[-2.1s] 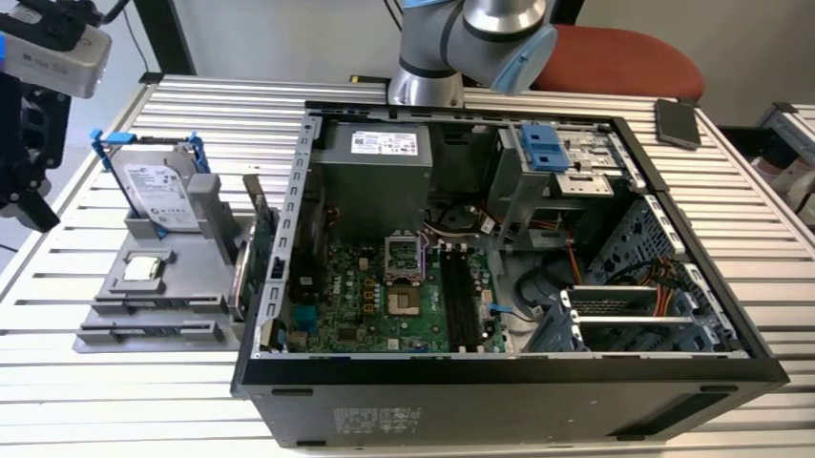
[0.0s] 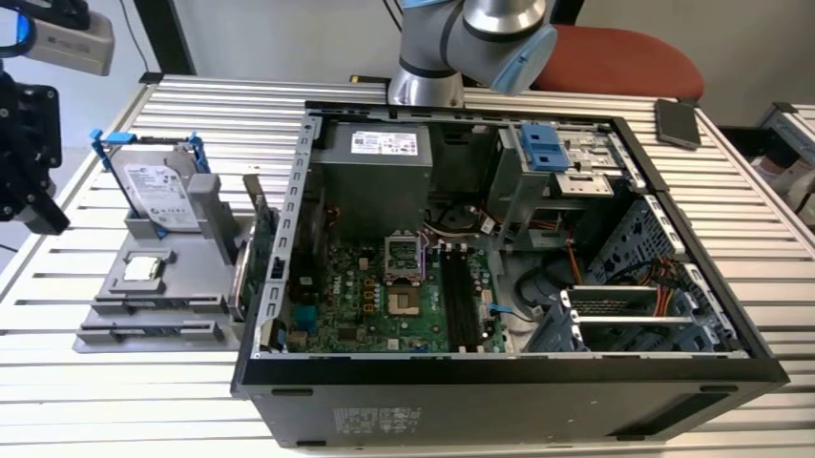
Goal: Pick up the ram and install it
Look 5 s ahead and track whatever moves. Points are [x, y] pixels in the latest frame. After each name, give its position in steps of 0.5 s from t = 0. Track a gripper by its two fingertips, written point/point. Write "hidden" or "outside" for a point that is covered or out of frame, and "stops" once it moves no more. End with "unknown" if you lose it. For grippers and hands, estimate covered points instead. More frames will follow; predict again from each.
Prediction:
gripper: [52, 226]/[52, 226] [54, 227]/[54, 227] [56, 229]/[56, 229] [60, 231]/[60, 231] [67, 226]/[67, 226] [77, 214]/[77, 214] [77, 214]/[77, 214] [78, 211]/[75, 216] [86, 168]/[50, 244] stops

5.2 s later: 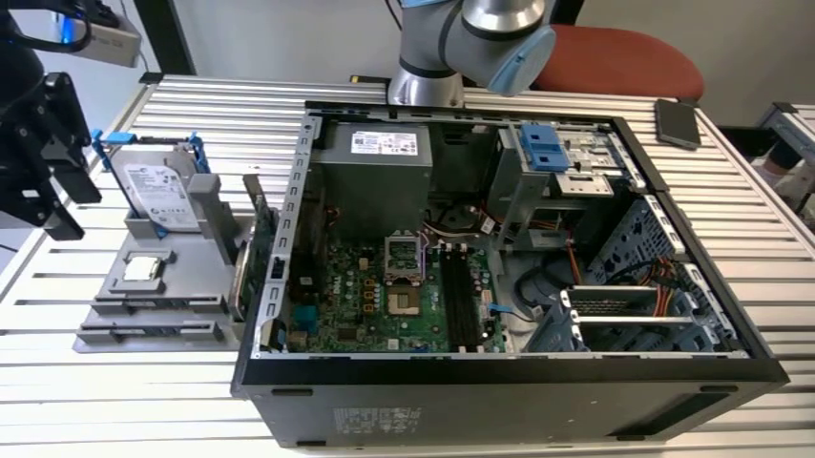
gripper: [89, 171]/[51, 247] [95, 179]/[57, 255] [99, 186]/[62, 261] [104, 192]/[68, 267] [108, 198]/[73, 273] [112, 203]/[77, 277] [117, 210]/[83, 283] [121, 216]/[88, 289] [129, 224]/[99, 297] [135, 231]/[106, 303] [140, 237]/[112, 309]

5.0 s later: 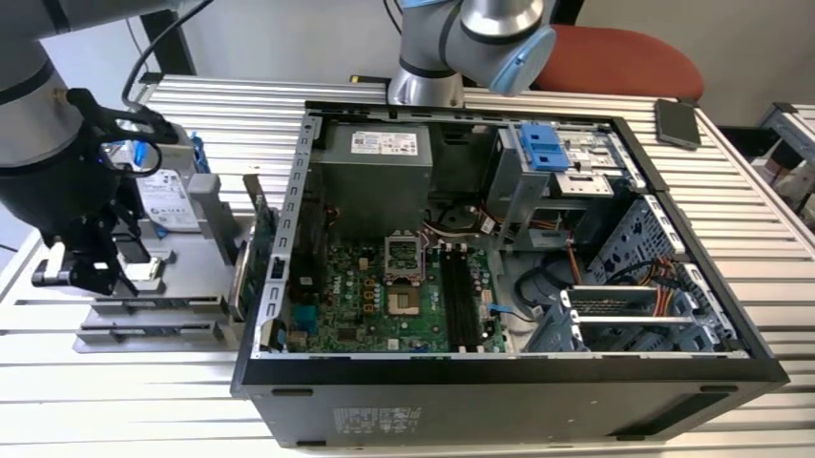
gripper: [140, 237]/[112, 309] [143, 244]/[116, 315] [143, 255]/[117, 328] [146, 261]/[119, 334] [152, 277]/[127, 350] [155, 280]/[129, 353] [158, 285]/[133, 356] [160, 289]/[136, 360] [161, 290]/[137, 362] [161, 290]/[138, 362] [154, 329]/[154, 329]

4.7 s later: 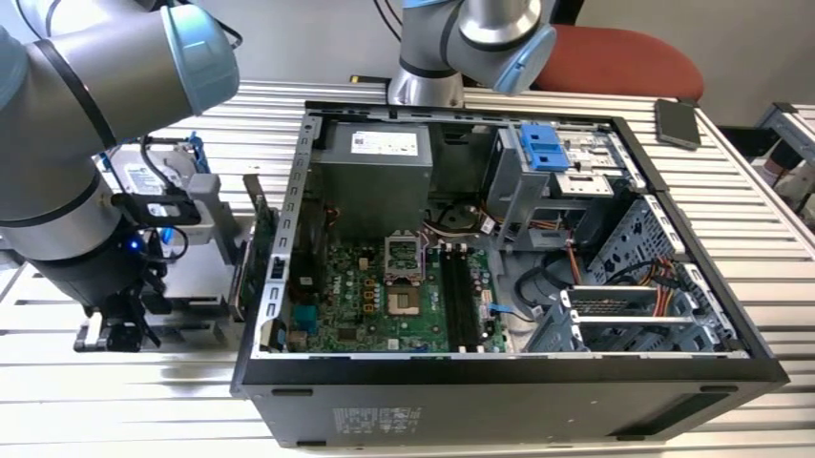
RAM stick: [149, 332] [149, 331] [149, 330] [147, 329] [146, 328] [145, 327] [136, 317] [129, 309] [122, 303] [117, 297] [111, 292]
gripper: [161, 293]/[139, 359] [154, 329]/[154, 329] [154, 330]/[154, 330] [155, 330]/[155, 330] [155, 330]/[155, 330] [153, 327]/[153, 327] [146, 319]/[146, 319] [140, 311]/[140, 311] [135, 305]/[135, 305] [131, 299]/[131, 299] [125, 292]/[125, 292]

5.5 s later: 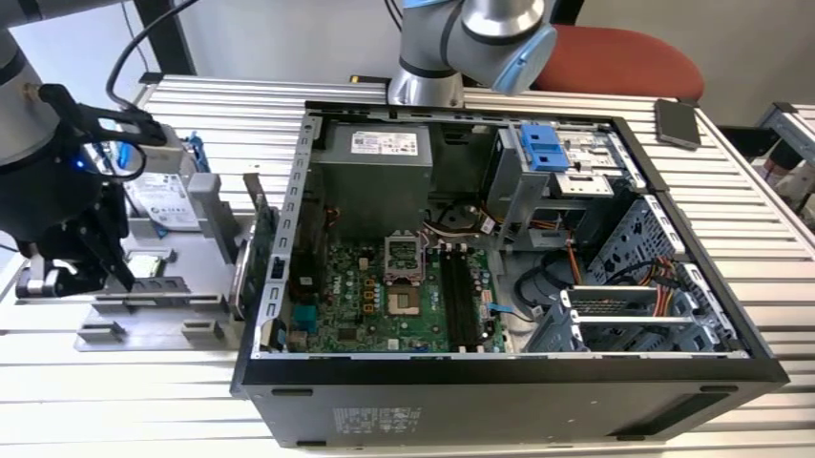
RAM stick: [106, 286] [103, 282] [100, 279] [97, 275] [92, 268] [90, 262] [89, 256] [82, 246] [74, 237] [66, 229] [59, 219]
gripper: [121, 286]/[121, 286] [119, 283]/[119, 283] [116, 280]/[116, 280] [113, 275]/[113, 275] [108, 269]/[108, 269] [103, 262]/[103, 262] [97, 255]/[97, 255] [90, 246]/[90, 246] [82, 236]/[82, 236] [74, 226]/[74, 226] [68, 217]/[68, 217]

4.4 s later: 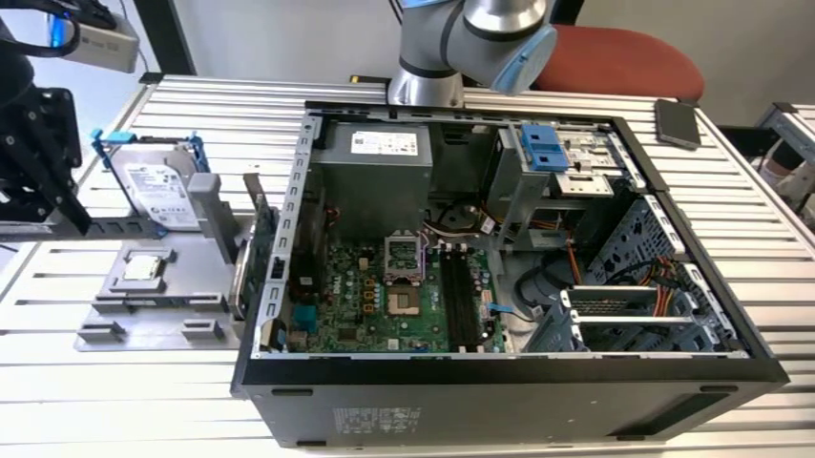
RAM stick: [67, 230] [60, 221] [55, 216] [52, 212] [71, 212] [90, 212] [110, 212] [129, 212] [148, 212] [159, 212] [161, 214]
gripper: [76, 228]/[76, 228] [69, 219]/[69, 219] [62, 210]/[62, 210] [61, 209]/[61, 209] [73, 209]/[73, 209] [96, 209]/[96, 209] [120, 209]/[120, 209] [138, 209]/[138, 209] [161, 210]/[161, 210] [173, 210]/[173, 210] [173, 210]/[173, 210]

